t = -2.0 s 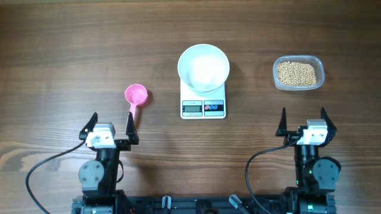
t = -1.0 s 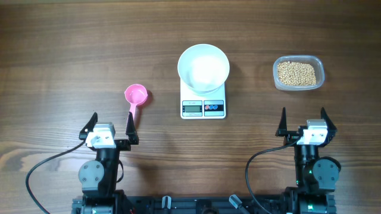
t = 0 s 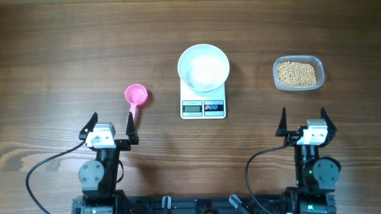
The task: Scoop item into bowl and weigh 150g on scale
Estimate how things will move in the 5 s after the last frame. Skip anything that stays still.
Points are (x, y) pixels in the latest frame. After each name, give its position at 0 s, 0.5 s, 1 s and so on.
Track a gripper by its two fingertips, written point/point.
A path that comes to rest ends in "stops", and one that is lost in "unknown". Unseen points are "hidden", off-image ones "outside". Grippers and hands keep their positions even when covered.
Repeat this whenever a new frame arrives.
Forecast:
robot's left gripper: (97, 113)/(130, 113) (97, 113)/(130, 113) (113, 107)/(145, 116) (96, 102)/(131, 114) (38, 113)/(86, 119) (70, 93)/(109, 85) (87, 110)/(115, 90) (102, 112)/(124, 95) (119, 120)/(137, 107) (123, 111)/(138, 101) (128, 111)/(139, 103)

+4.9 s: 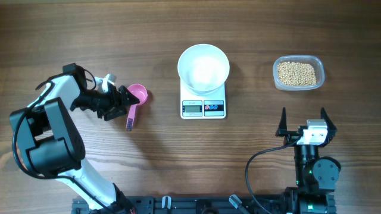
pink measuring scoop: (135, 101) (135, 101) (135, 101) (135, 101) (136, 101) (136, 101) (136, 101) (135, 99) (135, 92) (134, 78) (127, 72)
robot's left gripper: (127, 112)/(139, 102) (133, 112)/(144, 104) (131, 113)/(140, 105) (131, 112)/(140, 106) (133, 111)/(138, 107) (132, 111)/(139, 106) (133, 112)/(139, 108) (136, 110)/(137, 109) (141, 97)/(141, 97) (142, 84)/(142, 84) (136, 82)/(136, 82)

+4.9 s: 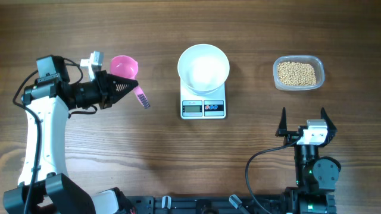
pink measuring scoop: (127, 74) (124, 64) (118, 55) (111, 51) (157, 34) (172, 25) (187, 27) (194, 23) (200, 25) (203, 27) (204, 27)
robot's left gripper: (137, 83)/(137, 83) (137, 80)/(137, 80) (130, 62)/(130, 62) (126, 59)/(126, 59) (171, 46)/(171, 46) (187, 31)/(187, 31) (201, 34)/(201, 34) (206, 24)/(206, 24) (216, 30)/(216, 30) stops
robot's right gripper: (285, 108)/(321, 108) (285, 108)/(320, 108) (285, 108)/(320, 108) (278, 107)/(309, 106) (304, 107)/(302, 101) (302, 66)/(322, 73) (250, 43)/(252, 55) (232, 40)/(231, 54) (232, 36)/(231, 45) (232, 37)/(231, 44) (231, 39)/(230, 45)

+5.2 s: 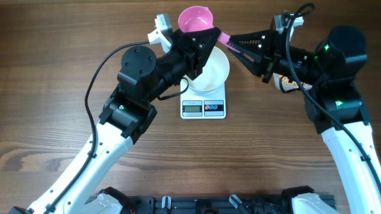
pink measuring scoop: (204, 27) (203, 27) (203, 27) (204, 28) (206, 29) (206, 29) (217, 24) (245, 14) (292, 47) (331, 73) (331, 75)
robot's left gripper: (218, 31)/(218, 31) (218, 31)/(218, 31) (218, 31)/(218, 31) (218, 30)/(218, 30) (221, 33)/(221, 33) (221, 32)/(221, 32) (220, 42)/(222, 21) (215, 54)/(223, 31) (172, 67)/(196, 56) (183, 90)/(190, 89) (196, 103)/(196, 103)
robot's right gripper: (231, 40)/(230, 46) (231, 41)/(230, 45) (231, 41)/(230, 44) (231, 40)/(231, 43) (231, 40)/(231, 42) (231, 40)/(231, 42) (232, 40)/(232, 40) (262, 28)/(262, 28) (301, 56)/(301, 57) (330, 79)/(330, 79) (329, 87)/(329, 87)

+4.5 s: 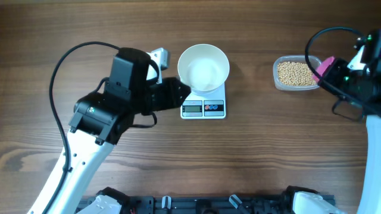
pink measuring scoop: (331, 73) (331, 75) (331, 78) (333, 74) (335, 65) (337, 60) stops
robot's left gripper: (183, 90)/(190, 89) (196, 103)/(196, 103) (213, 110)/(213, 110) (209, 108)/(209, 108) (211, 103)/(211, 103) (204, 104)/(204, 104) (199, 114)/(199, 114) (209, 106)/(209, 106) stops
robot's right gripper: (330, 79)/(330, 79) (329, 87)/(329, 87) (330, 85)/(330, 85) (330, 85)/(330, 85) (333, 71)/(333, 71) (334, 67)/(335, 67) stops

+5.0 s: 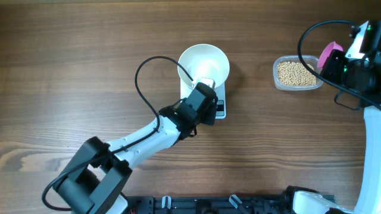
pink measuring scoop: (335, 59) (335, 59) (335, 59) (335, 59) (335, 59) (335, 59) (335, 59) (333, 61) (325, 67) (317, 71) (312, 65)
robot's left gripper: (210, 105)/(210, 105) (210, 106)/(210, 106) (209, 106)/(209, 106) (209, 106)/(209, 106) (207, 105)/(207, 105) (208, 106)/(208, 106) (207, 107)/(207, 107) (207, 107)/(207, 107) (206, 109)/(206, 109) (182, 97)/(182, 97) (98, 100)/(126, 85)
robot's right gripper: (333, 66)/(333, 66) (333, 66)/(333, 66) (333, 66)/(333, 66) (333, 66)/(333, 66) (333, 66)/(333, 66) (333, 66)/(333, 66) (333, 66)/(333, 66) (332, 66)/(333, 66) (332, 68)/(332, 68) (314, 81)/(314, 81) (316, 71)/(316, 71)

